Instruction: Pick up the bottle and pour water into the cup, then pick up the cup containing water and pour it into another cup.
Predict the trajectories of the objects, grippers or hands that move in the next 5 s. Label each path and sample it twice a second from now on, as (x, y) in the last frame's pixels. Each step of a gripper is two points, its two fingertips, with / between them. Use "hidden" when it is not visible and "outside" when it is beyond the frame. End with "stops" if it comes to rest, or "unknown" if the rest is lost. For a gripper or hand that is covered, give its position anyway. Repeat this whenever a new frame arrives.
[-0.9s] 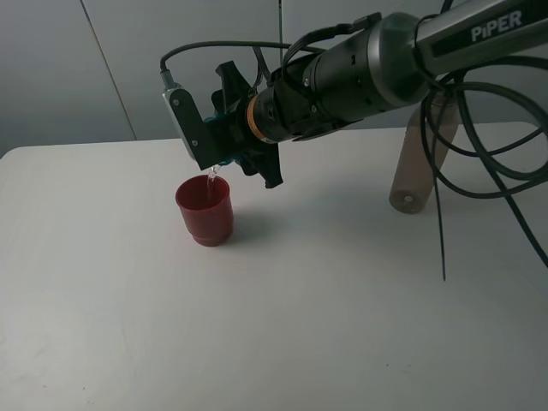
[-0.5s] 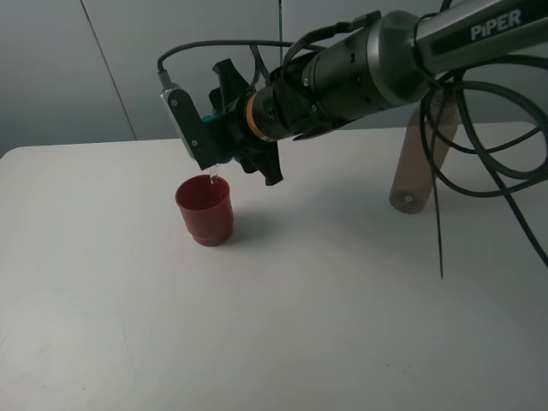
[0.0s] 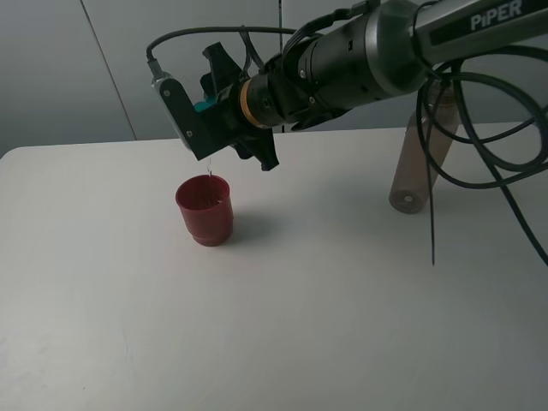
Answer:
teal translucent cup: (212, 123) (211, 121) (211, 121) (210, 122) (204, 124) (195, 106) (257, 136) (294, 168) (300, 187) (303, 193) (307, 199)
black robot gripper: (222, 144)/(201, 96) (222, 141)/(196, 93) (222, 141)/(193, 95) (222, 142)/(191, 98) (211, 147)/(183, 99) (185, 132)/(201, 87) (234, 152)/(269, 118) (265, 177)/(307, 150) (270, 192)/(313, 170) (274, 197)/(316, 176) (279, 203)/(320, 182)

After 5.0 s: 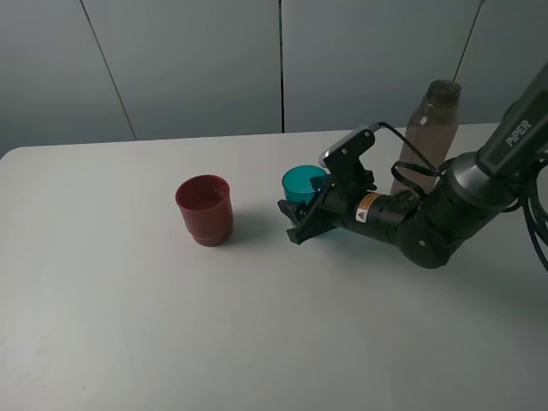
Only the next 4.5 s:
black robot gripper: (279, 203)/(320, 182) (300, 179)/(331, 159) (321, 156)/(342, 137) (431, 193)/(461, 149) outside outside outside outside outside outside

